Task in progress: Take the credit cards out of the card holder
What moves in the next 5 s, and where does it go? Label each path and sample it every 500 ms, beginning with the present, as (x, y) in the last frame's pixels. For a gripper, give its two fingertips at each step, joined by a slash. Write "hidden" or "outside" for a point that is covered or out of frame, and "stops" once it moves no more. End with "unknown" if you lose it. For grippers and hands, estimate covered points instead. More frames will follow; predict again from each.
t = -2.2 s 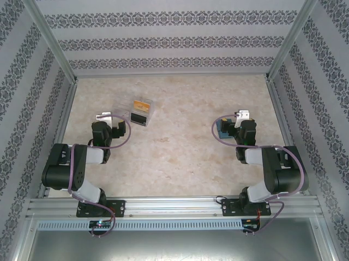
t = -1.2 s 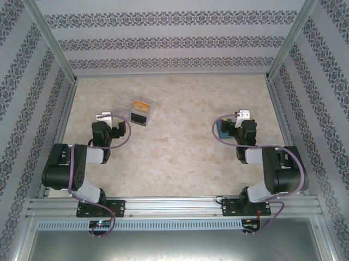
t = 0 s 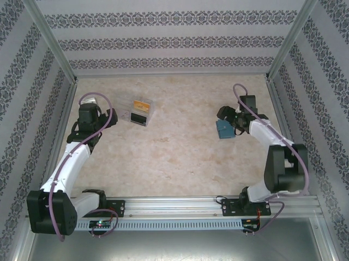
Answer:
teal card holder: (225, 129) (222, 129) (211, 135) (199, 141) (189, 146) (189, 147) (189, 147) (188, 147) stops
robot's left gripper: (91, 117)/(111, 111) (95, 119)/(114, 114) (105, 120)/(123, 114) (113, 118)/(131, 113) (116, 121)/(133, 116) (141, 121)/(158, 119) (170, 129)/(184, 130) (175, 134)/(189, 134) (174, 137)/(186, 137) (176, 141)/(184, 140) (179, 142)/(186, 141)
robot's right gripper: (221, 114)/(234, 121) (213, 118)/(227, 124) (186, 133)/(197, 135) (185, 128)/(196, 130) (174, 137)/(183, 137) (192, 137)/(199, 139) (196, 153)/(198, 154) (198, 150)/(200, 150) (193, 137)/(198, 139) (190, 139)/(194, 141) (190, 140)/(193, 142)

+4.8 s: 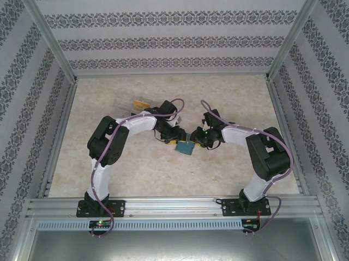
teal card holder: (186, 145) (187, 145) (188, 142) (185, 139) (183, 135) (183, 135) (183, 135) (183, 135) (182, 137) (181, 139) (187, 134)
robot's left gripper: (178, 142)/(186, 141) (181, 143)/(187, 142) (183, 139)/(184, 138) (180, 133)/(181, 133) (179, 133)/(180, 133) (179, 133)/(180, 133) (179, 134)/(179, 133) (178, 134)/(179, 134) (169, 136)/(181, 132) (157, 133)/(174, 128) (145, 131)/(161, 124)
robot's right gripper: (190, 140)/(194, 142) (190, 139)/(194, 141) (192, 138)/(197, 140) (185, 132)/(191, 133) (182, 134)/(186, 135) (181, 134)/(186, 135) (185, 135)/(187, 135) (193, 138)/(197, 139) (188, 138)/(192, 139) (192, 135)/(193, 135) (184, 123)/(185, 123)

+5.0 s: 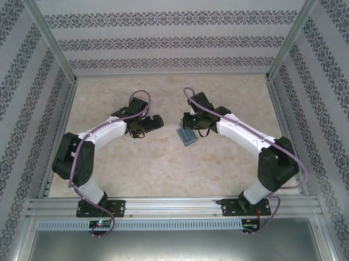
robot's left gripper: (145, 131)/(161, 124) (146, 133)/(162, 125) (163, 132)/(175, 127) (188, 125)/(192, 124) (192, 130)/(194, 130) (191, 132)/(192, 132) (192, 133)/(192, 133) (189, 131)/(192, 130) (176, 131)/(182, 129) (177, 134)/(182, 132) (179, 134)/(183, 133)
robot's right gripper: (184, 123)/(185, 123) (182, 125)/(183, 125) (202, 125)/(203, 126) (199, 132)/(200, 132) (205, 128)/(210, 130) (197, 129)/(200, 130) (196, 129)/(199, 129) (197, 137)/(199, 137) stops

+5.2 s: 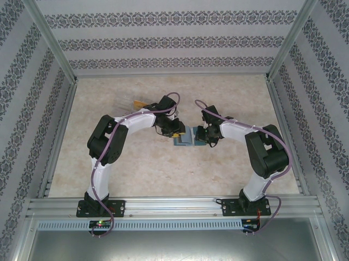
teal card holder: (190, 136) (188, 137) (185, 138) (179, 141) (171, 144) stops
black credit card: hidden hidden (177, 139) (172, 141) (165, 143) stops
robot's left gripper: (181, 134)/(185, 133) (185, 132)/(189, 130) (184, 133)/(184, 133) (169, 138)/(169, 138) (176, 139)/(182, 137) (174, 137)/(178, 136) (155, 133)/(161, 130) (157, 139)/(162, 136) (157, 139)/(162, 136) (157, 139)/(163, 136) (159, 141)/(164, 138)
robot's right gripper: (197, 139)/(200, 139) (197, 139)/(200, 139) (193, 140)/(195, 141) (179, 145)/(181, 145) (184, 135)/(187, 136) (182, 136)/(184, 137) (172, 144)/(175, 144) (167, 143)/(172, 144) stops

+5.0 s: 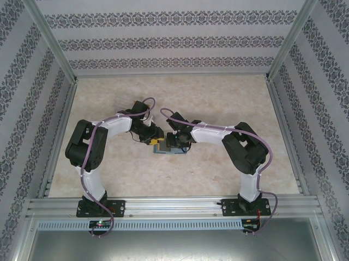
black credit card: (165, 143) (165, 143) (165, 143) (165, 143) (171, 142) (176, 141) (181, 141) stops
robot's left gripper: (160, 141)/(164, 139) (158, 142)/(163, 140) (159, 142)/(164, 141) (162, 142)/(166, 140) (167, 139)/(172, 137) (177, 135)/(184, 132) (175, 133)/(181, 130) (176, 138)/(180, 136) (174, 138)/(178, 137) stops
robot's right gripper: (169, 145)/(172, 145) (169, 145)/(172, 145) (169, 145)/(172, 145) (169, 145)/(173, 145) (177, 138)/(181, 139) (186, 132)/(191, 133) (182, 136)/(186, 137) (182, 141)/(185, 142) stops

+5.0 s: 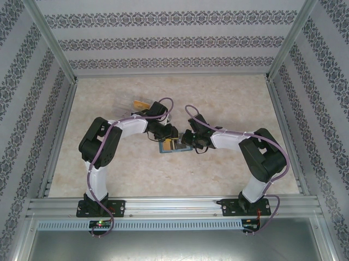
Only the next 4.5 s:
black credit card: (181, 141) (181, 141) (179, 140) (173, 136) (167, 132) (165, 124) (163, 117) (161, 119) (152, 118) (138, 110)
robot's left gripper: (173, 139)/(178, 137) (175, 139)/(180, 138) (176, 139)/(176, 139) (169, 138)/(169, 138) (162, 129)/(162, 129) (161, 118)/(161, 118) (159, 116)/(159, 116) (151, 120)/(154, 116) (115, 127)/(129, 118) (105, 129)/(121, 118)
robot's right gripper: (183, 141)/(186, 142) (183, 141)/(186, 142) (183, 141)/(186, 142) (184, 141)/(187, 142) (175, 135)/(181, 138) (167, 121)/(173, 126) (166, 119)/(167, 122) (166, 124)/(166, 124) (155, 116)/(155, 116) (142, 111)/(142, 111)

